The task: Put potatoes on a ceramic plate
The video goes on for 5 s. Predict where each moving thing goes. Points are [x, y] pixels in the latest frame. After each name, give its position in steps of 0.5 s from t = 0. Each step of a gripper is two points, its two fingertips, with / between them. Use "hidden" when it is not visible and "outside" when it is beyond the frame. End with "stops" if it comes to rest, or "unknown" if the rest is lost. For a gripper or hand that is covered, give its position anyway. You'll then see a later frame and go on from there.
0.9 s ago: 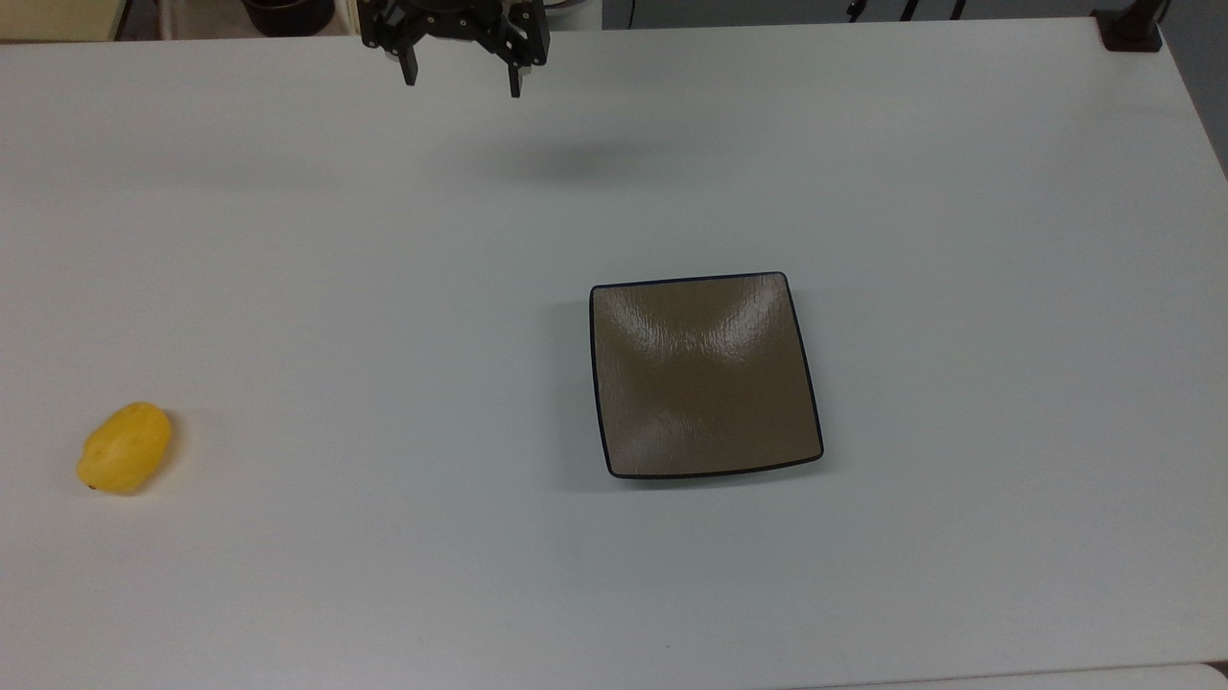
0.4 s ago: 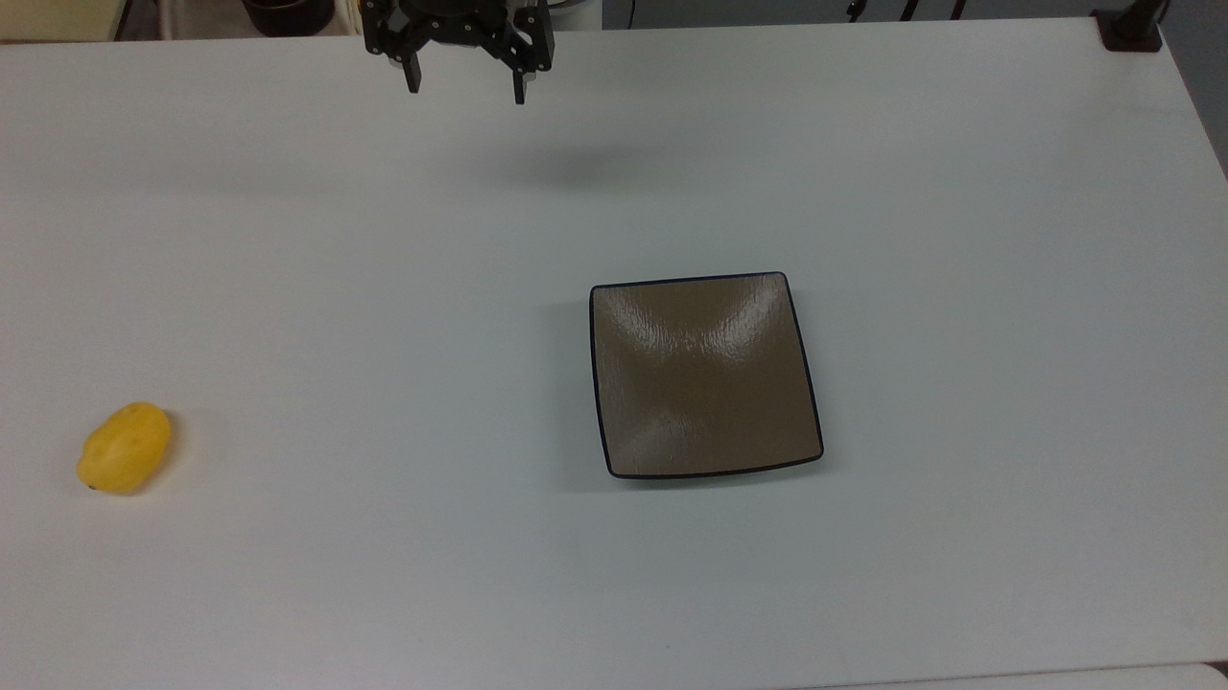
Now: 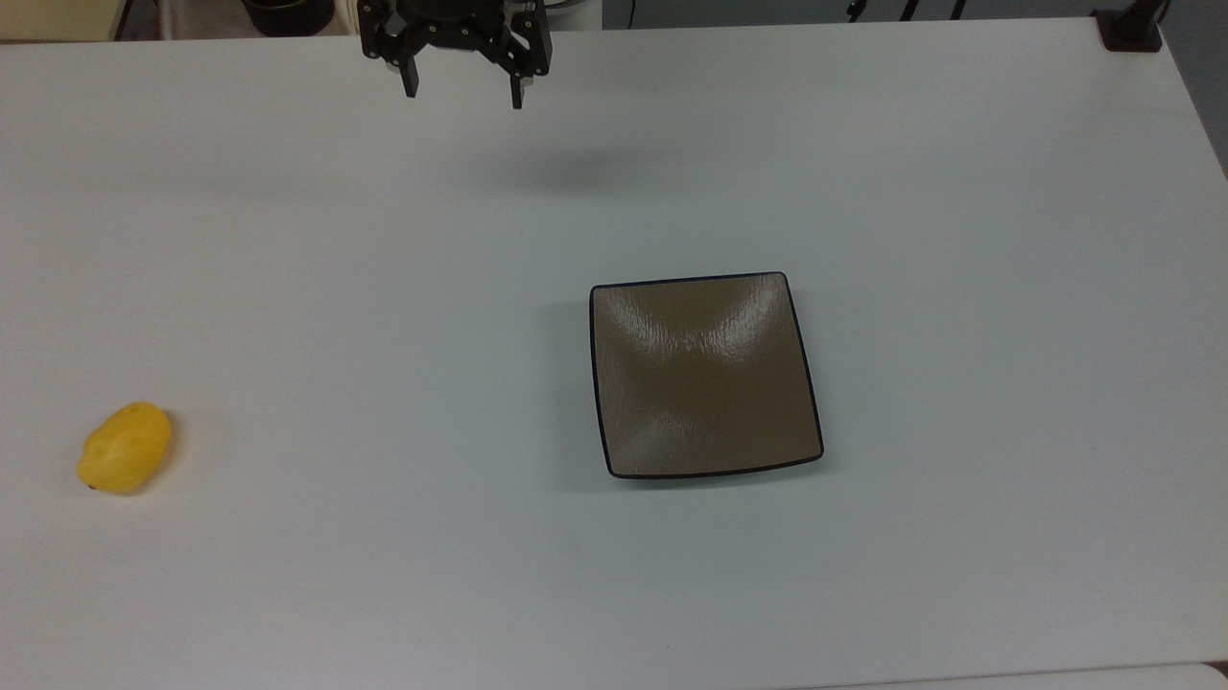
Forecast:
yellow potato: [125, 448] [125, 448] [125, 448] [125, 448] [125, 448] [125, 448] [125, 448] [125, 448] [115, 448] [113, 448] [79, 426]
gripper: [417, 92]/[513, 102] [391, 100]/[488, 117] [323, 140]/[418, 165] [240, 209]/[328, 243] [145, 266]/[220, 310] [89, 358]/[155, 407] [87, 398]/[152, 448] [98, 408]/[164, 455] [92, 412]/[148, 452] [97, 421]/[141, 452] [60, 403]/[105, 437]

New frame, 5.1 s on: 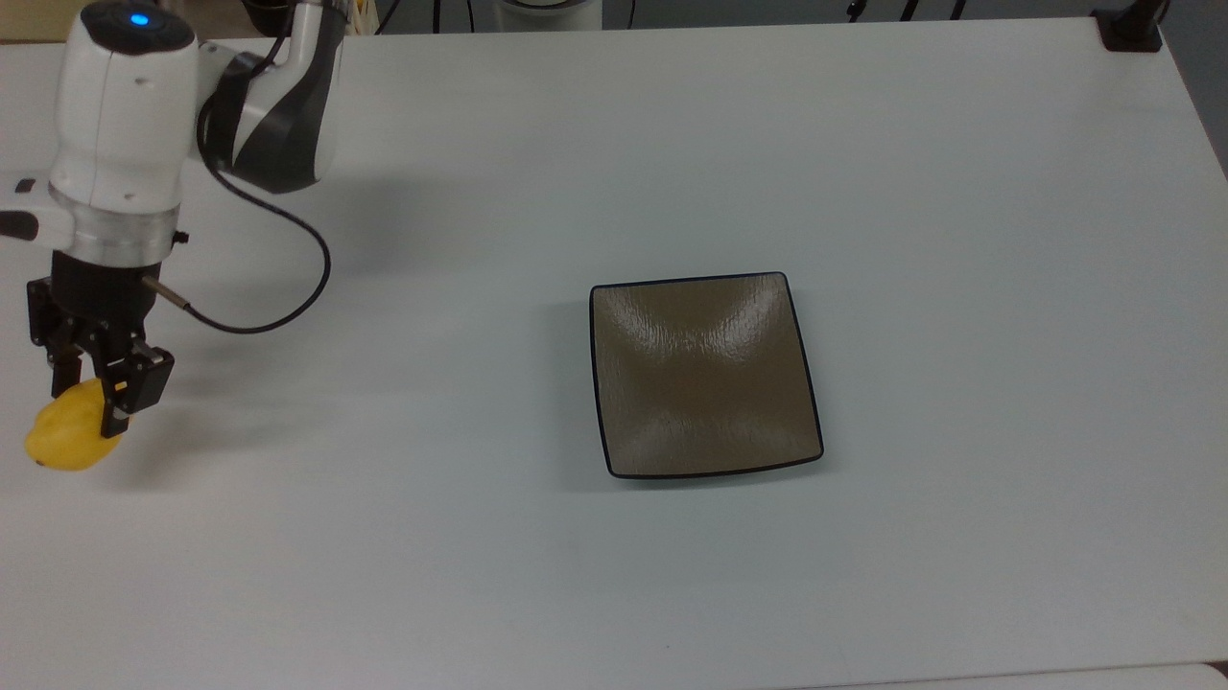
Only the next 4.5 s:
yellow potato: [75, 424] [260, 364] [436, 321] [566, 299] [623, 310] [708, 341] [722, 345] stops
gripper: [64, 397]/[108, 431] [231, 335]/[278, 367] [422, 304]/[473, 329] [540, 279]/[593, 300] [601, 291]/[656, 311] [609, 284]/[692, 313] [592, 162]/[681, 161] [546, 100]/[638, 106] [490, 60]/[584, 67] [438, 63]/[534, 71]

